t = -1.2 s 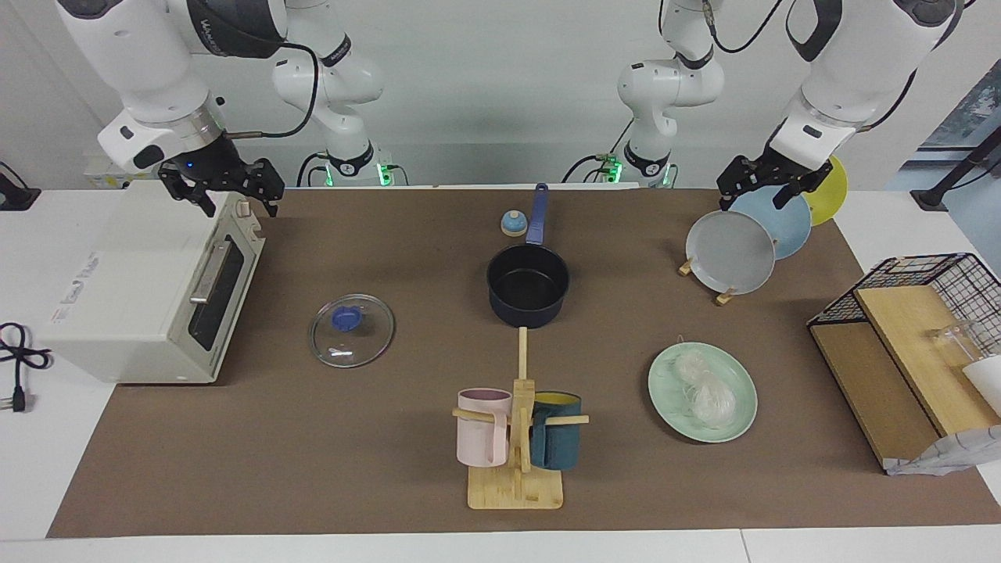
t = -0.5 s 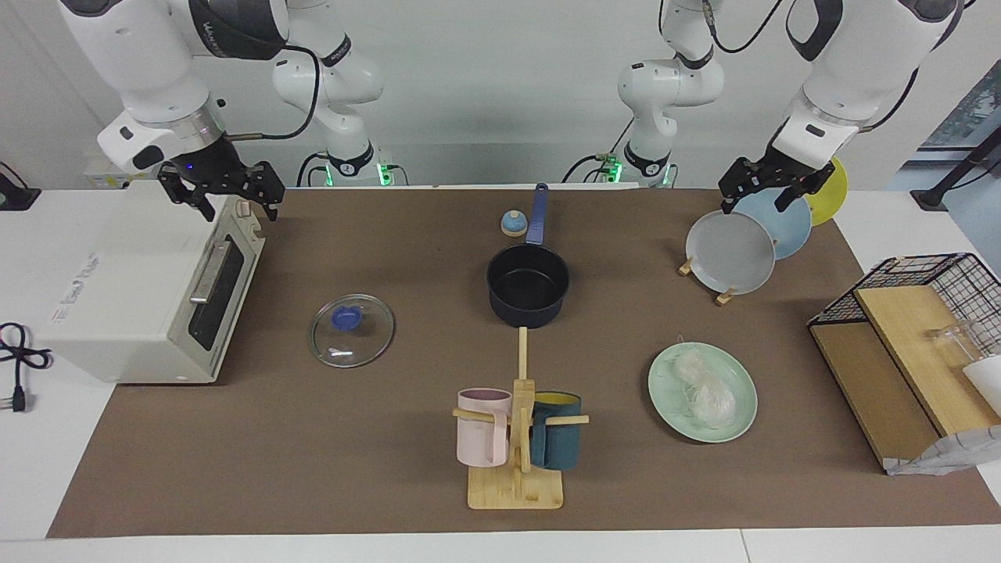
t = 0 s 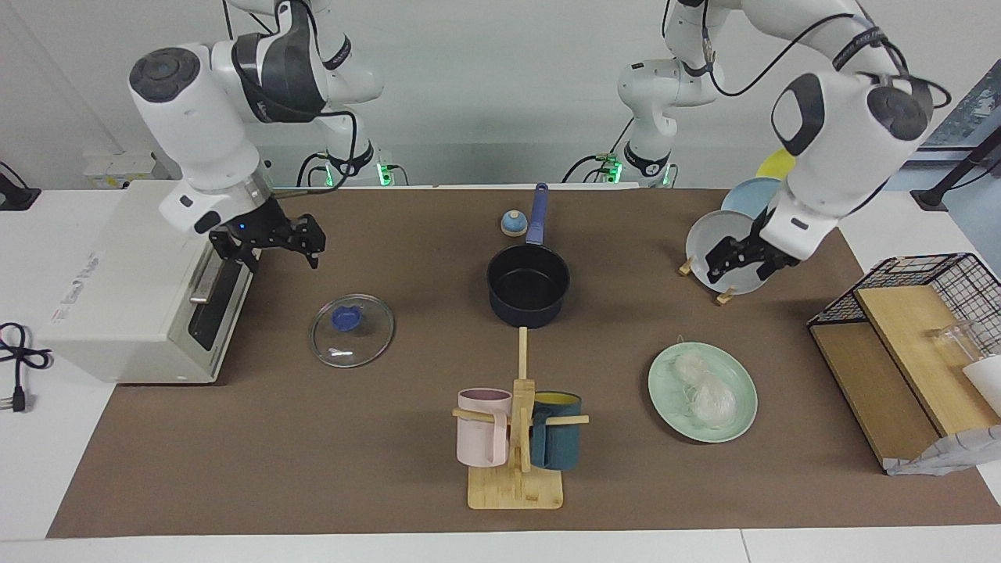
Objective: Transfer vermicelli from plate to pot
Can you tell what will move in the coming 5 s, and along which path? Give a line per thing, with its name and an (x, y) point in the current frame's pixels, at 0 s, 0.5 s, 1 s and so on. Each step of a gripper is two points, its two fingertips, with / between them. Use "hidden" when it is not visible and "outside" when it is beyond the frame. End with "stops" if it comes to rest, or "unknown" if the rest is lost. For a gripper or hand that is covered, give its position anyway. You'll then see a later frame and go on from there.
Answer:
white vermicelli bundle: (705, 389) (705, 389) (706, 391) (708, 387) (670, 345) (564, 269) (531, 278) (533, 284) stops
glass lid with blue knob: (352, 330) (352, 330) (352, 330) (352, 330) (352, 330) (350, 329) (350, 318) (369, 300) (403, 281) (479, 260) (518, 259)
robot's left gripper: (715, 280)/(761, 277) (676, 380)/(717, 375) (685, 386)/(727, 381) (698, 392)/(710, 391) (690, 332)/(702, 330) (554, 247)/(566, 246) (518, 267)/(528, 266) (524, 283)/(535, 281) (579, 262)/(623, 256) (708, 214)/(757, 212) (708, 214)/(757, 212)
robot's right gripper: (258, 270)/(313, 265) (313, 323)/(360, 317) (322, 321)/(366, 316) (324, 321)/(368, 316) (333, 323)/(363, 318) (332, 321)/(363, 316) (331, 310)/(363, 304) (337, 287)/(371, 280) (376, 271)/(410, 266) (469, 245)/(501, 243) (502, 247)/(533, 245)

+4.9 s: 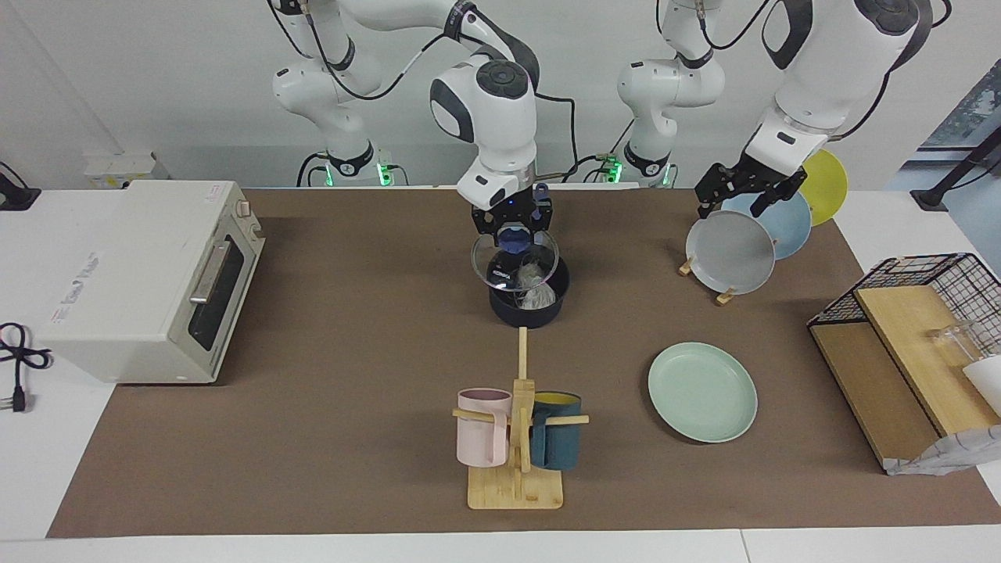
glass lid with blue knob: (515, 257) (524, 267) (528, 274) stops
robot's right gripper: (498, 244)/(530, 243) (511, 259)/(541, 258) (515, 263)/(545, 263) (515, 265)/(545, 264) (514, 265)/(546, 264) (458, 271)/(506, 272) (329, 239)/(384, 239) (243, 230)/(301, 227) (228, 217)/(285, 214) (228, 216)/(285, 213) (213, 216)/(271, 215)

